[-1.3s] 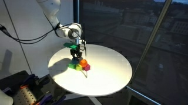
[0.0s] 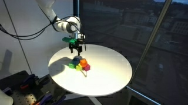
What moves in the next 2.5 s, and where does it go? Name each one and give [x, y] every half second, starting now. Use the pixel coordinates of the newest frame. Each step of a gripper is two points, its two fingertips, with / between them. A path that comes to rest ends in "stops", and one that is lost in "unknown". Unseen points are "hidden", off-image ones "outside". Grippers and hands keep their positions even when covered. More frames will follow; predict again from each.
gripper: [79, 55]/[72, 53] [75, 52]/[70, 50] [69, 48]/[64, 45] [66, 44]/[61, 41] [65, 41]/[60, 38] [65, 41]/[60, 38]

